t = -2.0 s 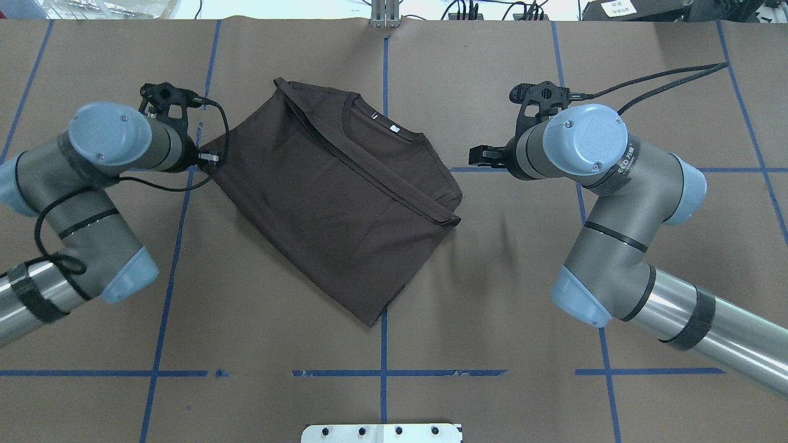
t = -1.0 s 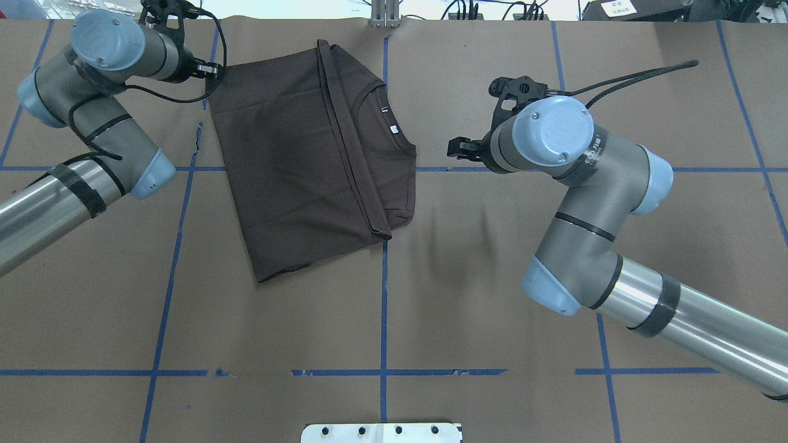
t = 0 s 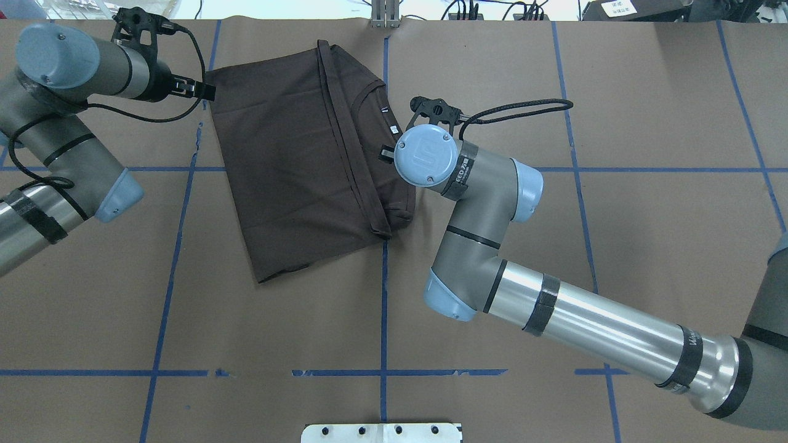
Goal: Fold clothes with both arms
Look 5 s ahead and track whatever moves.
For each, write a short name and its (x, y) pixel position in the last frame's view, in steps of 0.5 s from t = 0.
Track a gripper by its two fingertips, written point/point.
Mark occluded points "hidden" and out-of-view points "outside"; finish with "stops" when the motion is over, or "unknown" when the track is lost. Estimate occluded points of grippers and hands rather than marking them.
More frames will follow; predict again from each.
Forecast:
dark brown T-shirt: (307, 160) (307, 160) (307, 160) (307, 160) (307, 160) (307, 160) (307, 160) (322, 171) (355, 195) (389, 228) (400, 241)
robot's right gripper: (402, 161)/(429, 170) (395, 170)/(421, 177) (392, 177)/(418, 184) (392, 182)/(417, 189) (392, 182)/(418, 189) (393, 182)/(416, 189) (405, 186)/(406, 186) (409, 185)/(410, 185) (447, 231)/(448, 231) (478, 286)/(479, 286) (470, 305)/(492, 308)

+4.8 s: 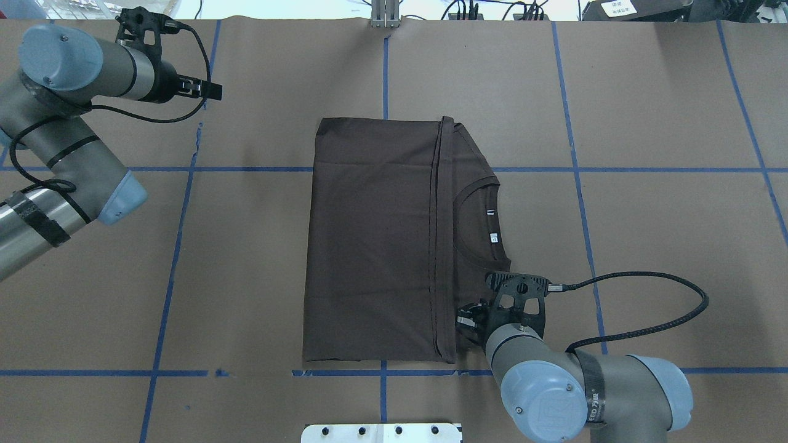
robot's right gripper: (482, 302)/(488, 303) (453, 315)/(496, 316) (432, 349)/(482, 340) (441, 353)/(467, 345) (437, 359)/(463, 351) (439, 360)/(458, 353) (443, 358)/(454, 355) (445, 347)/(445, 346) (458, 345)/(459, 344) (470, 367)/(470, 367) (464, 370)/(477, 370)

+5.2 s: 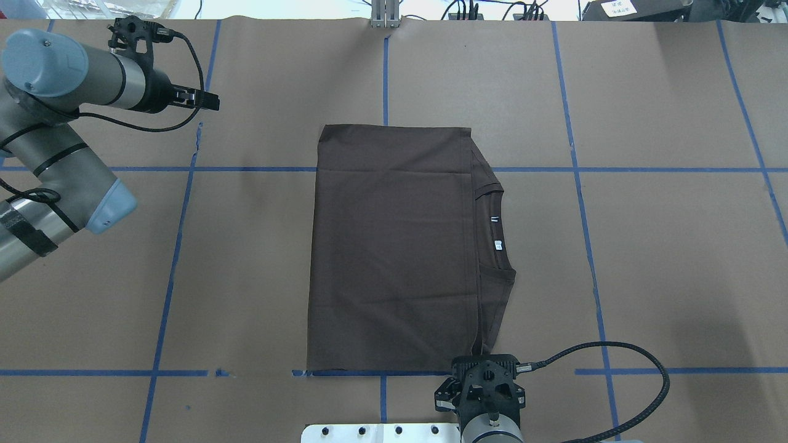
robot's left gripper: (179, 98)/(219, 105) (199, 125)/(239, 128) (247, 242)/(286, 235) (291, 326)/(315, 315) (299, 359)/(322, 348) (309, 366)/(329, 356) (310, 370)/(330, 360) (313, 369)/(329, 360) (321, 365)/(322, 364) stops
robot's right gripper: (452, 363)/(482, 361) (435, 318)/(487, 323) (441, 288)/(491, 301) (444, 284)/(494, 297) (445, 283)/(495, 297) (447, 283)/(497, 297) (448, 283)/(497, 297) (449, 283)/(498, 297) (451, 283)/(500, 299) (466, 294)/(505, 316) (465, 316)/(500, 337)

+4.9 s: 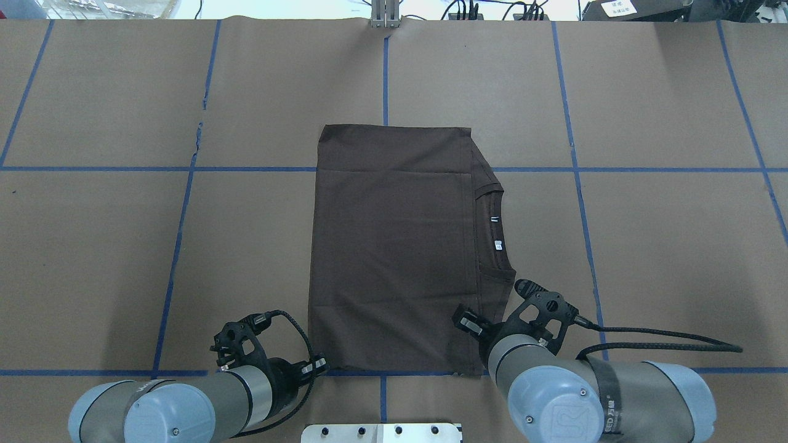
dark brown T-shirt: (404, 250) (404, 250) (404, 250) (404, 250) (404, 250) (405, 253) (400, 280) (395, 306) (391, 319) (390, 283) (389, 274)
robot's left gripper: (324, 365)/(325, 365) (325, 365)/(326, 365) (325, 365)/(326, 365) (325, 365)/(326, 365) (325, 365)/(326, 365) (325, 365)/(326, 365) (327, 365)/(328, 365) (309, 387)/(311, 387) (299, 397)/(300, 396) (299, 300)/(300, 300) (297, 249)/(299, 249)
robot's right gripper: (468, 314)/(503, 335) (458, 330)/(491, 348) (462, 336)/(493, 353) (465, 338)/(495, 354) (465, 340)/(493, 355) (475, 345)/(481, 348) (474, 344)/(476, 345) (479, 355)/(480, 356) (480, 356)/(482, 357) (468, 280)/(470, 282) (446, 239)/(448, 240)

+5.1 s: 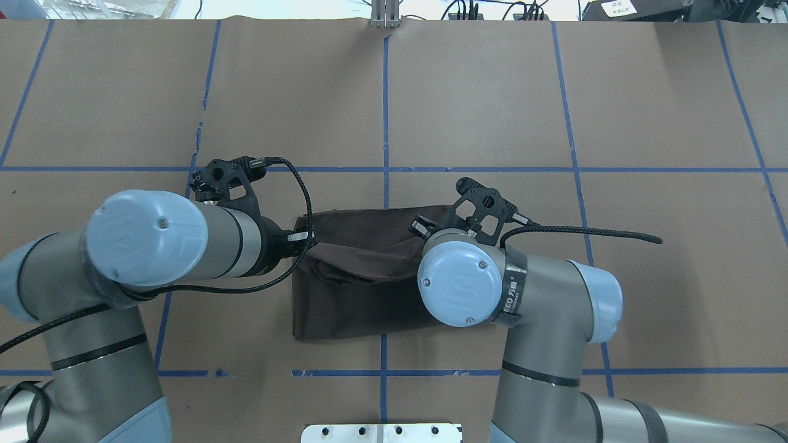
robot's left gripper: (298, 249)/(299, 248) (300, 247)/(301, 246) (299, 241)/(300, 241) (297, 226)/(299, 225) (286, 215)/(312, 210) (261, 196)/(308, 193) (259, 194)/(306, 192) (259, 194)/(306, 192) (258, 195)/(305, 192) (268, 218)/(314, 215) (286, 252)/(332, 253)
robot's right gripper: (445, 236)/(447, 237) (445, 224)/(447, 225) (447, 224)/(449, 225) (445, 222)/(453, 226) (416, 214)/(459, 229) (394, 245)/(441, 253) (402, 260)/(447, 258) (419, 238)/(463, 232) (436, 176)/(481, 171) (433, 142)/(479, 141) (432, 141)/(478, 140)

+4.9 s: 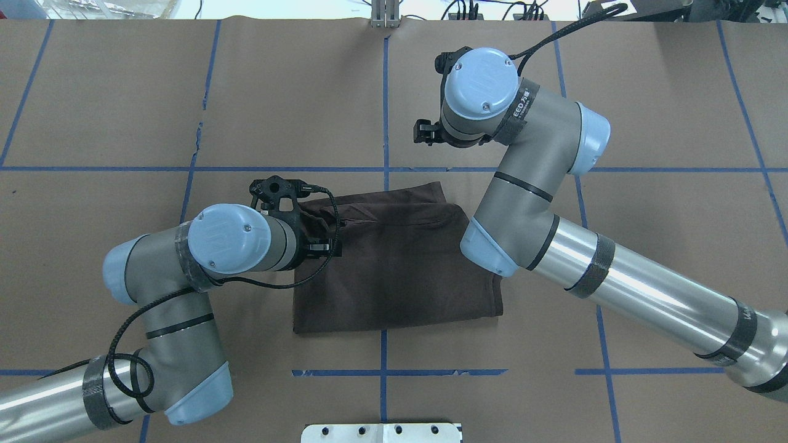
robot's left gripper: (285, 249)/(330, 250) (288, 242)/(332, 242) (271, 182)/(314, 180) (265, 164)/(308, 163) (272, 174)/(316, 173) (278, 199)/(321, 199) (264, 208)/(307, 209) (257, 204)/(299, 206) (251, 180)/(294, 184) (218, 177)/(263, 185) (112, 173)/(161, 190)
robot's right gripper: (431, 141)/(477, 140) (434, 142)/(480, 141) (435, 143)/(481, 142) (432, 143)/(478, 142) (431, 142)/(477, 142) (433, 144)/(478, 144) (434, 145)/(480, 144) (435, 145)/(480, 145) (433, 146)/(478, 145) (479, 147)/(526, 144) (621, 143)/(669, 130)

